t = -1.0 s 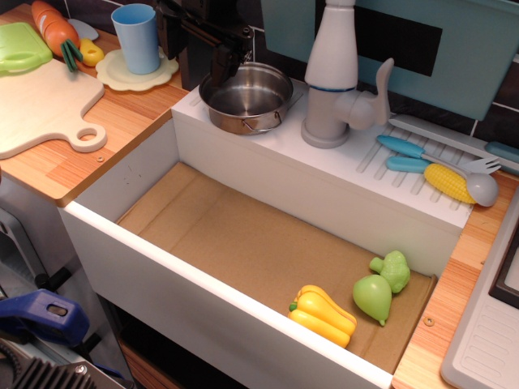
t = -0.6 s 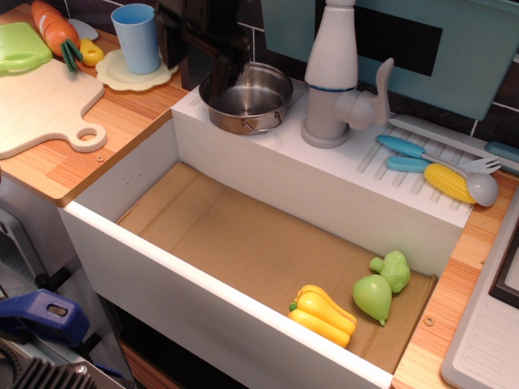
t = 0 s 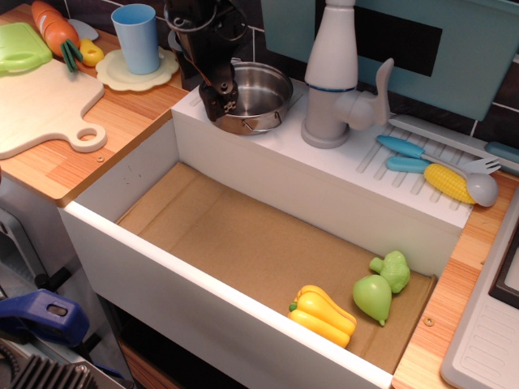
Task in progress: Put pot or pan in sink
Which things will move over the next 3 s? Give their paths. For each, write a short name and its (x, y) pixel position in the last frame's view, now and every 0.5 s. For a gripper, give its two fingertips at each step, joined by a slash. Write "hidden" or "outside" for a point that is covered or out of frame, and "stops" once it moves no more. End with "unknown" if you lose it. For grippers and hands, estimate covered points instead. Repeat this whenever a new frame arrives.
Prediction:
small steel pot: (246, 97) (245, 97) (244, 97) (241, 98) (216, 100) (186, 123) (174, 154)
black robot gripper: (188, 81)/(213, 120) (214, 91)/(227, 124) (223, 106)/(234, 140) (229, 119)/(237, 145) (226, 132)/(232, 143) (217, 154)/(223, 162) (217, 182)/(223, 189)

